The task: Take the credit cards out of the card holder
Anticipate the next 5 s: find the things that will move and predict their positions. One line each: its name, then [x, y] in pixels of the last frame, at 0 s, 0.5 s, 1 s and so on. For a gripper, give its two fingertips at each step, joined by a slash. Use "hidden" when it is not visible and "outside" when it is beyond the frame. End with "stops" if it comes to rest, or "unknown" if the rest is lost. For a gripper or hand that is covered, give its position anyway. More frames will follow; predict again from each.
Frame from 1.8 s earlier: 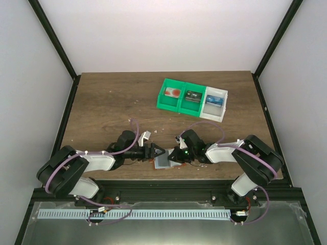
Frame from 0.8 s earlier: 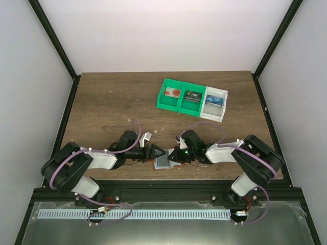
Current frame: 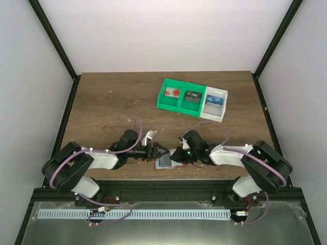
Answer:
black credit card: [167, 158] [170, 158] [172, 158] stops
robot's left gripper: [163, 153]/[169, 150] [168, 154]/[174, 151] [173, 153]/[179, 150] [172, 152]/[178, 150] [167, 153]/[173, 151] [167, 154]/[173, 151] [168, 153]/[173, 152] [167, 151]/[172, 150] [168, 151]/[172, 150] [169, 151]/[172, 151] [170, 153]/[170, 153]
robot's right gripper: [170, 158]/[172, 158] [175, 154]/[176, 154] [180, 150]/[182, 151] [178, 151]/[180, 151] [176, 155]/[178, 155] [178, 158]/[180, 158] [178, 157]/[179, 158] stops

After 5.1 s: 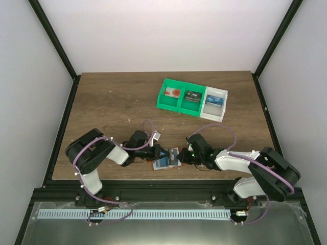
black credit card: [173, 157] [169, 157] [164, 152] [160, 144] [159, 142] [159, 144] [161, 150] [161, 155] [160, 149] [168, 134] [176, 119]
robot's left gripper: [169, 153]/[169, 153] [165, 152]/[165, 152] [161, 149]/[161, 149] [156, 141]/[156, 141] [156, 139]/[156, 139] [155, 141]/[155, 141] [155, 146]/[156, 145] [160, 150]/[160, 150] [158, 142]/[158, 142] [156, 133]/[156, 133] [156, 133]/[161, 130]
robot's right gripper: [177, 157]/[178, 157] [177, 156]/[177, 156] [177, 157]/[177, 157] [173, 154]/[176, 155] [166, 147]/[170, 148] [166, 148]/[166, 148] [169, 156]/[169, 156] [168, 160]/[169, 159] [167, 152]/[169, 152] [163, 142]/[164, 143] [167, 129]/[167, 129]

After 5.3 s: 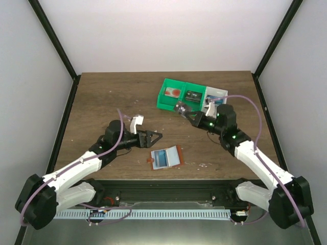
black credit card: [182, 108] [187, 102] [193, 96] stops
robot's left gripper: [152, 133]/[162, 134] [145, 128]/[157, 135] [140, 129]/[153, 138] [138, 128]/[152, 137] [138, 128]/[152, 136] [137, 128]/[151, 136] [137, 127]/[151, 136] [137, 127]/[151, 136] [137, 128]/[151, 136] [137, 130]/[151, 137] [146, 135]/[155, 139]
robot's right gripper: [186, 113]/[186, 113] [202, 106]/[202, 106] [199, 99]/[199, 99] [195, 95]/[195, 95] [194, 91]/[194, 92] [194, 93]/[194, 93] [195, 91]/[195, 91] [198, 90]/[198, 90] [198, 89]/[200, 90] [201, 88]/[203, 90] [193, 114]/[196, 116]

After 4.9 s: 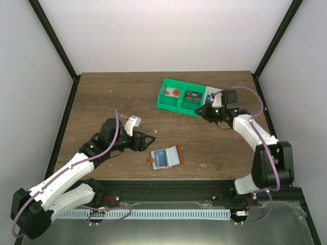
robot's left gripper: [145, 134]/[155, 138] [151, 148]/[155, 148] [153, 152]/[155, 152] [155, 156]/[155, 156] stops
robot's right gripper: [195, 111]/[198, 112] [177, 138]/[180, 139] [167, 154]/[170, 155] [167, 158]/[169, 158] [165, 158]/[166, 158] [165, 157]/[165, 157] [164, 157]/[166, 158] [165, 157]/[166, 157] [165, 157]/[166, 157] [167, 157]/[167, 157] [168, 156]/[170, 157]

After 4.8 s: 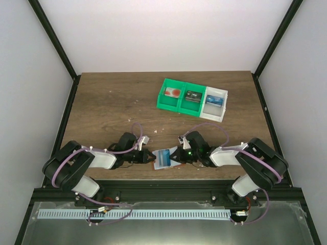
blue credit card: [165, 158] [165, 158] [166, 156] [171, 152] [177, 148] [177, 141] [167, 141] [161, 143] [157, 144] [158, 142] [158, 141]
robot's left gripper: [156, 157]/[156, 157] [156, 157]/[156, 157] [156, 157]/[156, 157] [156, 157]/[156, 157] [156, 156]/[158, 156] [153, 151]/[157, 151] [149, 137]/[154, 133] [150, 140]/[150, 133] [150, 145]/[150, 139] [150, 143]/[150, 143] [151, 143]/[151, 143]
robot's right gripper: [170, 157]/[170, 157] [167, 157]/[169, 157] [168, 154]/[168, 154] [174, 151]/[174, 151] [180, 146]/[180, 146] [180, 139]/[180, 139] [170, 140]/[170, 140] [166, 141]/[166, 141] [159, 146]/[159, 146] [158, 147]/[158, 146] [163, 149]/[168, 142]

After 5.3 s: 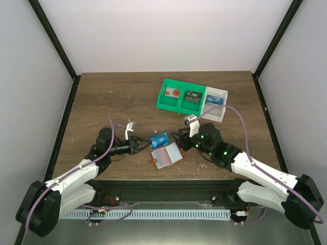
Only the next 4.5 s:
blue credit card: [159, 140] [159, 141] [160, 140] [163, 138] [178, 117] [207, 98] [214, 96] stops
robot's left gripper: [152, 141]/[152, 141] [152, 142]/[152, 142] [152, 141]/[152, 141] [149, 141]/[152, 140] [146, 135]/[153, 135] [137, 124]/[149, 128] [134, 126]/[147, 131] stops
robot's right gripper: [171, 134]/[178, 130] [166, 142]/[170, 141] [168, 145]/[168, 145] [170, 142]/[170, 142] [184, 122]/[184, 122] [211, 102]/[211, 102] [217, 99]/[217, 99] [217, 99]/[217, 99] stops

